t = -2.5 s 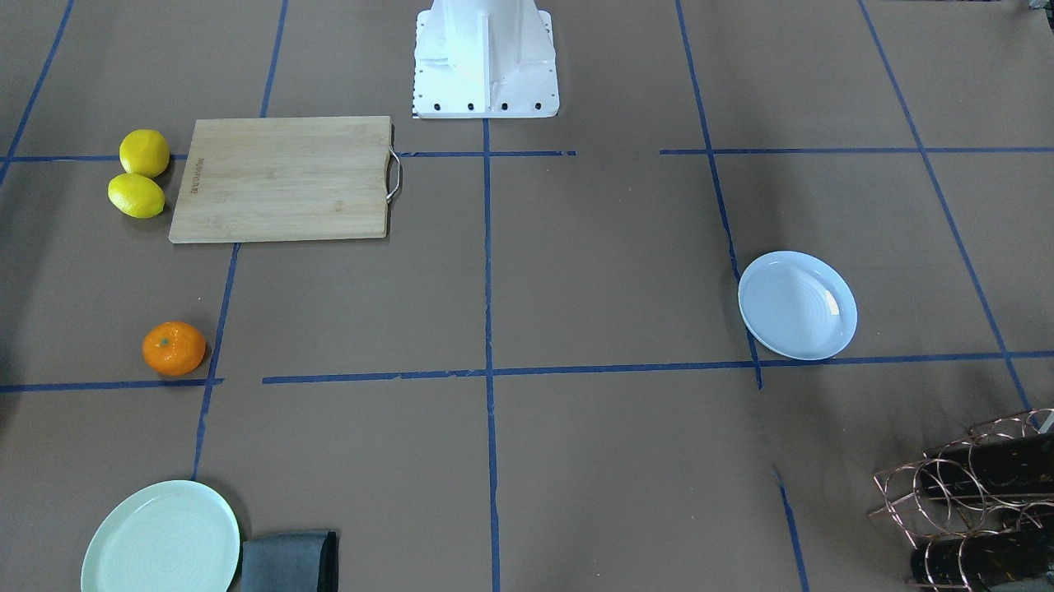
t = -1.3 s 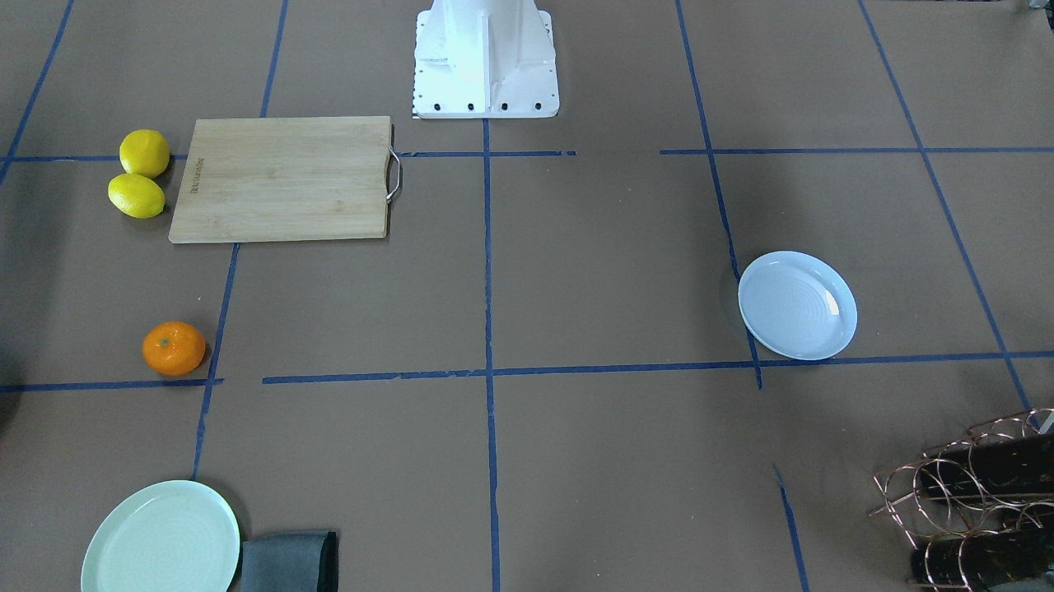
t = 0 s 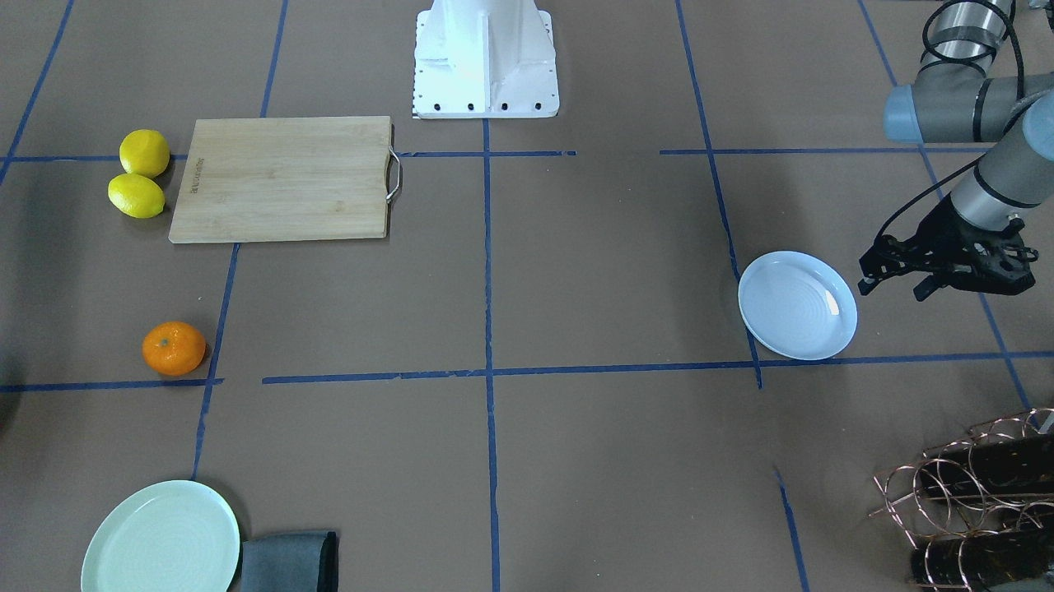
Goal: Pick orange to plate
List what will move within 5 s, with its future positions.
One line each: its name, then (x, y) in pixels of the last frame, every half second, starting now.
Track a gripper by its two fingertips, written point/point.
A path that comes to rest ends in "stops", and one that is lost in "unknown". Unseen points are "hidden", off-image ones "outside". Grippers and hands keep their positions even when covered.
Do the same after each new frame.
light blue plate: (797, 306) (797, 306) (797, 306) (802, 303) (812, 297) (822, 291) (745, 296) (623, 307) (556, 315) (491, 322) (491, 326)
robot's left gripper: (915, 296)/(862, 290) (884, 305)/(838, 301) (871, 308)/(832, 305) (860, 309)/(826, 306) (846, 308)/(837, 307) (870, 293)/(868, 293) (847, 301)/(845, 301) (656, 289)/(654, 289) (558, 299)/(556, 299) (547, 303)/(544, 304) (598, 309)/(560, 311)

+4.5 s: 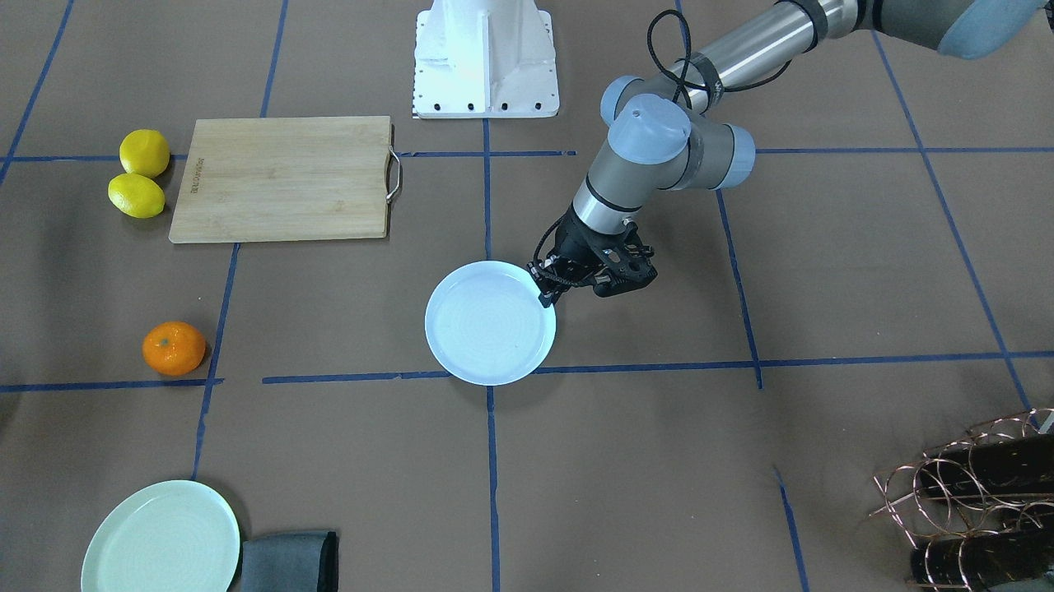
orange: (173, 349) (173, 349) (173, 349) (173, 349) (173, 349) (173, 349) (176, 347) (179, 346) (213, 337) (291, 315) (369, 294)
robot's left gripper: (547, 303)/(544, 304) (598, 309)/(560, 311) (662, 316)/(608, 313) (692, 323)/(638, 320) (697, 324)/(642, 321) (697, 324)/(643, 321) (701, 325)/(646, 322) (723, 328)/(668, 325) (803, 333)/(740, 323) (928, 320)/(857, 307) (993, 316)/(921, 309)
robot's right gripper: outside outside (104, 291)/(34, 295) (171, 308)/(103, 312) (195, 328)/(128, 331) (204, 342)/(137, 344) (206, 353)/(141, 355) (205, 354)/(148, 355) (220, 342)/(166, 346) (281, 328)/(228, 328) (394, 299)/(344, 300)

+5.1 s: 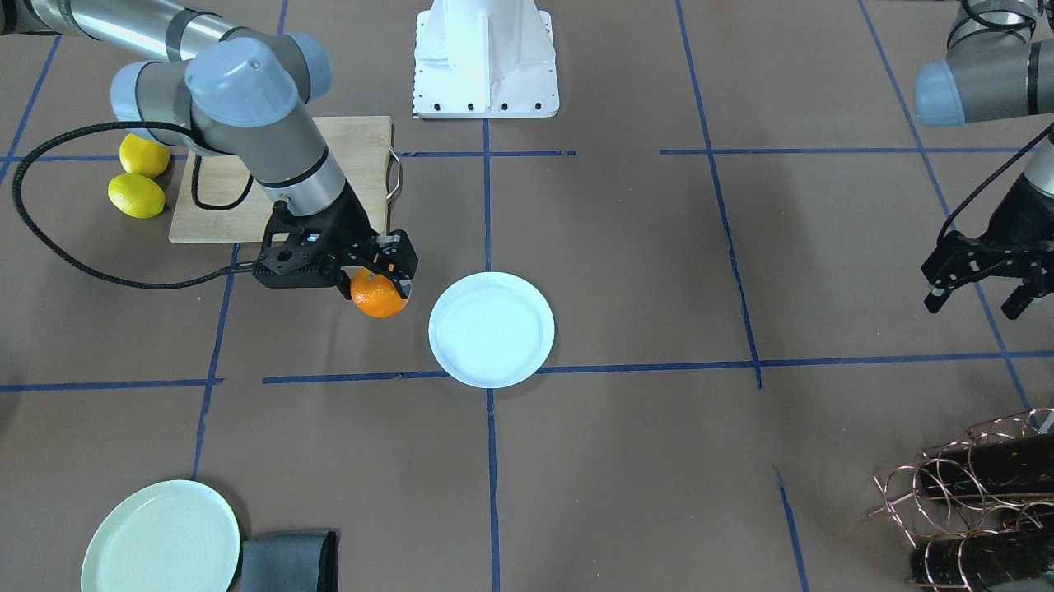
orange: (379, 291) (432, 303) (483, 315) (496, 332) stops
robot's left gripper: (1004, 315)/(931, 308) outside/(1041, 293) outside outside outside outside outside stops
robot's right gripper: (404, 298)/(354, 298) (476, 313)/(427, 313) (508, 322)/(460, 321) (526, 327)/(465, 328) (443, 324)/(374, 328) (259, 314)/(181, 325) (36, 310)/outside outside outside outside outside

